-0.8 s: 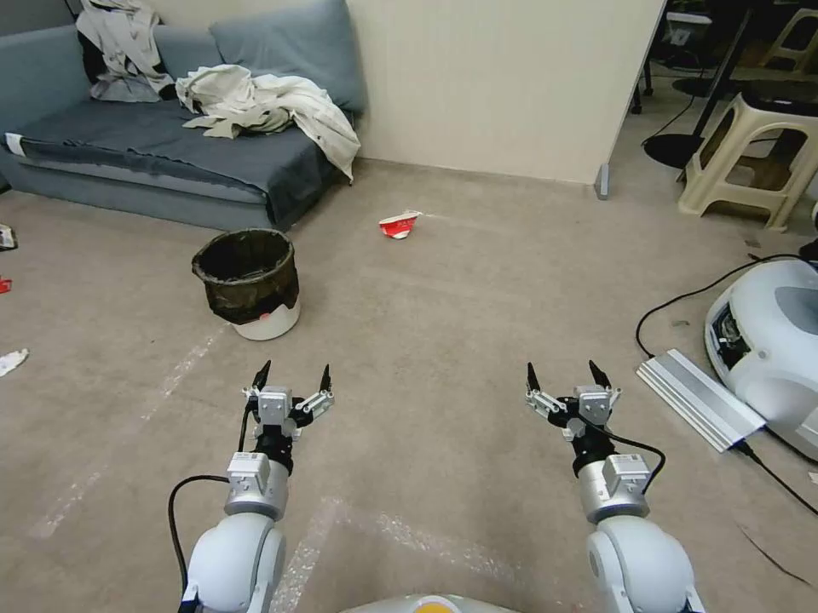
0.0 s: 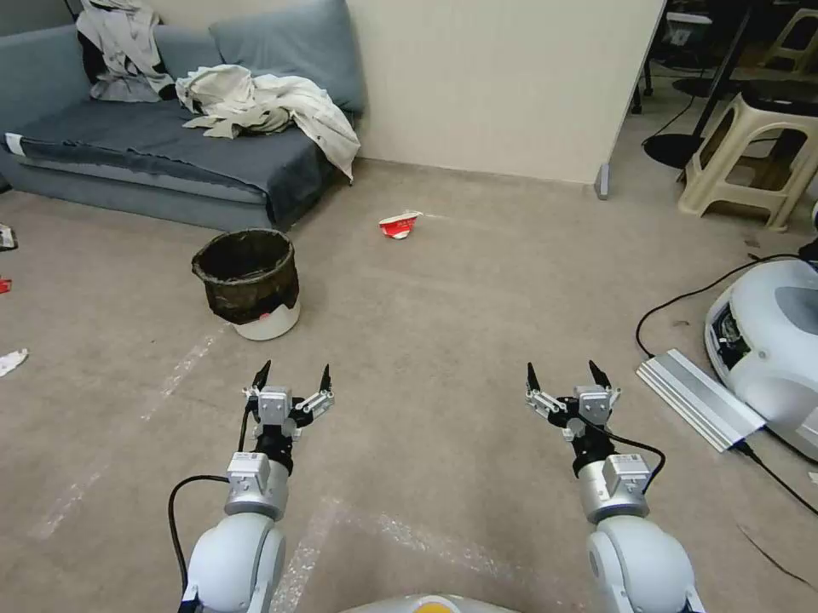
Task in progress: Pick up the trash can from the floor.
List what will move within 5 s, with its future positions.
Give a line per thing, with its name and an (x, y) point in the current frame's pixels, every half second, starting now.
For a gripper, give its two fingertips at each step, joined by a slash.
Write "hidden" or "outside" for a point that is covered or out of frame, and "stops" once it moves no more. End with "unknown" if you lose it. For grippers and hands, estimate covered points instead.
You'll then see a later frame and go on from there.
trash can with black liner: (251, 282) (251, 282) (251, 282) (251, 282) (266, 279) (304, 272) (350, 264) (363, 268) (360, 276) (357, 295) (351, 328)
robot's left gripper: (272, 362)/(330, 365) (272, 362)/(330, 365) (254, 345)/(321, 347) (237, 346)/(312, 345) (223, 345)/(301, 344) (222, 343)/(300, 342) (222, 339)/(300, 337) (220, 337)/(299, 336) (219, 337)/(298, 335) stops
robot's right gripper: (590, 358)/(529, 360) (590, 358)/(529, 360) (628, 338)/(554, 337) (662, 332)/(579, 327) (655, 336)/(574, 332) stops

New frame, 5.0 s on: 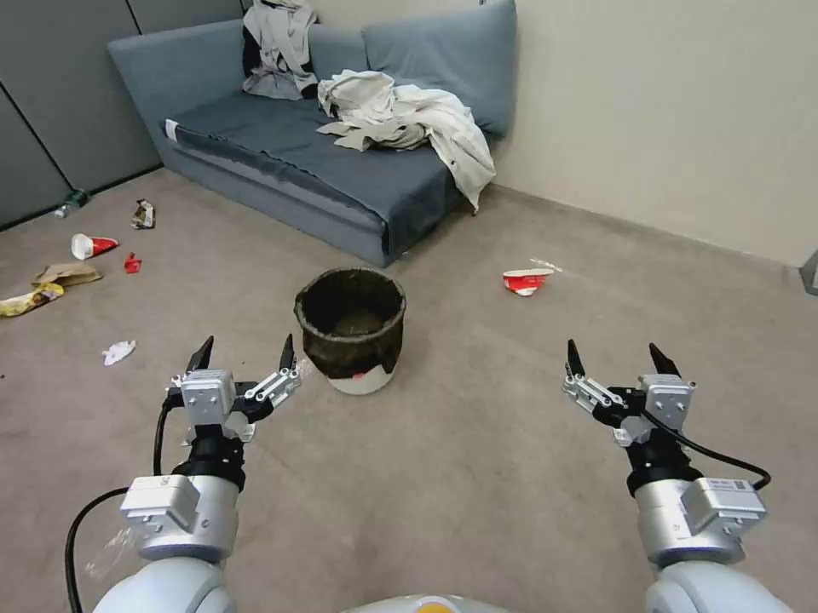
trash can with black liner: (351, 328) (347, 366) (342, 396) (341, 398) (341, 398) (341, 398) (341, 398) (344, 398) (353, 396) (361, 384) (367, 367)
robot's left gripper: (214, 339)/(293, 335) (213, 340)/(292, 337) (196, 333)/(275, 329) (201, 311)/(265, 305) (242, 354)/(294, 349) (270, 371)/(320, 369) (275, 371)/(324, 367) (281, 372)/(320, 368) (299, 372)/(310, 370) (297, 359)/(297, 359) (302, 323)/(302, 323)
robot's right gripper: (652, 340)/(571, 337) (651, 341)/(570, 337) (657, 338)/(575, 334) (660, 344)/(578, 339) (636, 360)/(561, 360) (644, 363)/(566, 364) (649, 363)/(569, 363) (649, 362)/(569, 362) stops

